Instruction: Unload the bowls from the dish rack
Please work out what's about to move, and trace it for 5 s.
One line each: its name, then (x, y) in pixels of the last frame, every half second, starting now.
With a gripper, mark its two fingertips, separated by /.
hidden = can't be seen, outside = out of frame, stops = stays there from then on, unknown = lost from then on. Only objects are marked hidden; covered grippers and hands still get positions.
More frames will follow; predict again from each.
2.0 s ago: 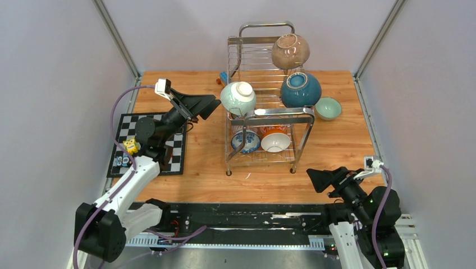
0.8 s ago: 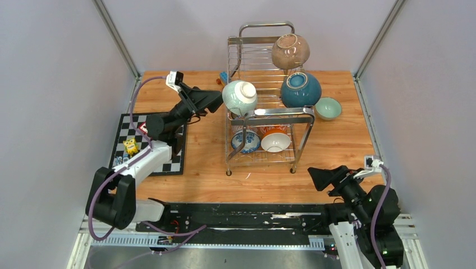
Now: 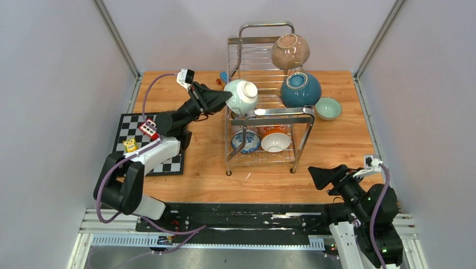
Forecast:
pale green patterned bowl: (241, 97) (241, 92) (239, 86) (226, 79) (210, 96) (197, 127) (188, 145) (191, 154) (205, 163) (218, 178) (238, 200)
robot's left gripper: (234, 93)/(232, 93) (233, 90)/(233, 89) (234, 81)/(234, 81) (230, 72)/(230, 72) (207, 105)/(207, 105) (198, 135)/(198, 135) (197, 154)/(197, 154) (201, 165)/(201, 165) (212, 180)/(212, 180) (222, 196)/(222, 196) (237, 217)/(237, 217)
robot's right gripper: (310, 167)/(324, 169) (310, 166)/(324, 168) (311, 166)/(324, 168) (312, 166)/(326, 168) (309, 168)/(322, 164) (306, 163)/(319, 161) (299, 178)/(311, 178) (294, 181)/(307, 182) (291, 183)/(303, 182) (291, 181)/(304, 180) (293, 189)/(305, 186)

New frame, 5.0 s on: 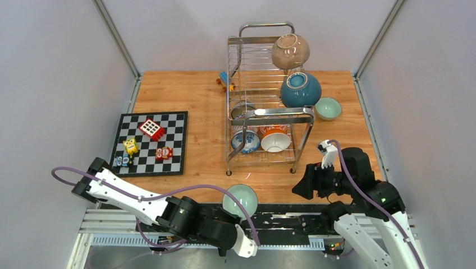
pale green patterned bowl: (240, 201) (248, 213) (250, 219) (250, 224) (250, 224) (251, 224) (251, 224) (253, 223) (259, 214) (258, 205) (257, 202)
robot's left gripper: (238, 218)/(238, 218) (241, 225)/(241, 226) (240, 233)/(240, 233) (240, 235)/(240, 235) (241, 235)/(241, 236) (242, 236)/(242, 236) (242, 236)/(242, 236) (250, 224)/(237, 244) (236, 197)/(247, 223) (233, 190)/(247, 197) (241, 196)/(252, 201)
robot's right gripper: (293, 189)/(305, 186) (284, 196)/(294, 189) (262, 201)/(273, 192) (257, 205)/(266, 198) (258, 211)/(263, 206) (259, 212)/(261, 210) (260, 213)/(262, 212) (265, 212)/(265, 212) (273, 204)/(273, 204) (272, 198)/(272, 198) (271, 197)/(271, 197)

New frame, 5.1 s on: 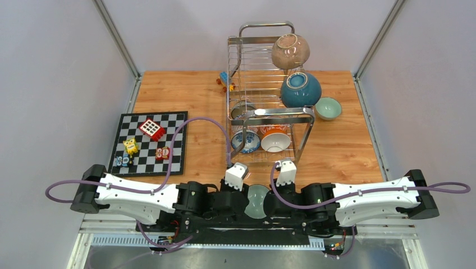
pale green patterned bowl: (257, 201) (256, 200) (254, 199) (262, 194) (282, 180) (314, 134) (333, 84) (338, 44) (343, 37) (374, 60) (345, 91)
robot's left gripper: (240, 197)/(249, 201) (241, 196)/(243, 197) (241, 193)/(241, 193) (231, 187)/(253, 197) (215, 179)/(235, 187) (207, 175)/(228, 182) (207, 175)/(228, 182) (210, 176)/(231, 183) (203, 175)/(224, 181) (196, 176)/(217, 181) (197, 177)/(217, 182)
robot's right gripper: (271, 197)/(271, 197) (269, 196)/(269, 196) (268, 196)/(269, 196) (273, 193)/(273, 192) (296, 174)/(296, 173) (328, 127)/(329, 127) (364, 70)/(365, 70) (355, 37)/(356, 37) (371, 31)/(372, 31) (381, 86)/(382, 87) (354, 103)/(354, 103)

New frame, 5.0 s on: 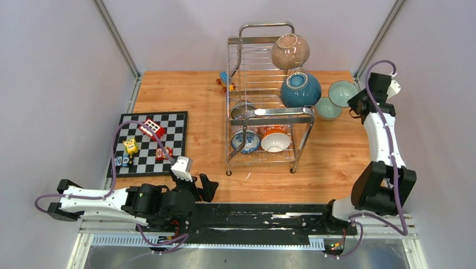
pale green patterned bowl: (343, 94) (336, 101) (331, 104) (330, 105) stops
robot's right gripper: (353, 104)/(353, 104) (346, 109)/(346, 110) (340, 115)/(340, 115) (338, 113)/(338, 113) (337, 112)/(338, 113) (335, 108)/(339, 113) (336, 108)/(342, 114) (339, 111)/(341, 114) (340, 112)/(340, 113) stops

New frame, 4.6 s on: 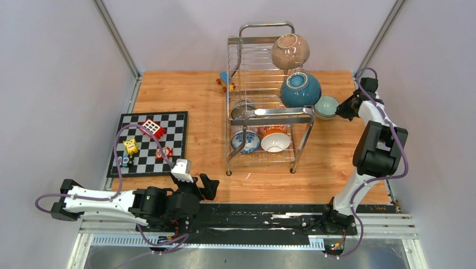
robot's left gripper: (198, 178)/(218, 180) (198, 178)/(218, 180) (199, 178)/(218, 181) (199, 171)/(220, 175) (186, 156)/(209, 161) (175, 151)/(199, 154) (180, 155)/(203, 159) (186, 156)/(209, 160) (189, 156)/(213, 161) (190, 157)/(213, 161) (193, 157)/(217, 162)
robot's right gripper: (337, 113)/(337, 113) (336, 113)/(337, 113) (334, 104)/(341, 114) (338, 83)/(346, 94) (345, 100)/(353, 111) (329, 104)/(338, 114) (324, 92)/(323, 103) (330, 87)/(323, 96) (326, 84)/(318, 92) (321, 85)/(314, 91) (319, 85)/(313, 89)

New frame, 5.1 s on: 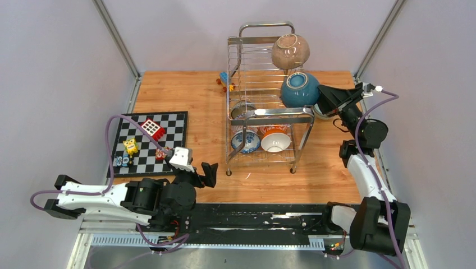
dark blue bowl: (301, 91) (300, 89) (299, 88) (295, 87) (292, 85) (285, 84) (284, 80) (286, 70) (292, 74) (296, 94) (303, 123)
robot's left gripper: (194, 158)/(217, 162) (196, 158)/(220, 163) (198, 158)/(222, 164) (197, 158)/(221, 163) (195, 157)/(219, 162) (194, 157)/(217, 162) (191, 154)/(214, 158) (189, 153)/(213, 157) (184, 150)/(207, 153) (179, 147)/(202, 150) (181, 146)/(205, 149)
robot's right gripper: (318, 85)/(312, 89) (317, 86)/(312, 88) (313, 83)/(310, 85) (307, 82)/(306, 83) (300, 80)/(299, 80) (292, 78)/(292, 78) (290, 72)/(289, 73) (294, 58)/(293, 58) (301, 65)/(301, 66) (300, 90)/(300, 90) (304, 124)/(304, 124)

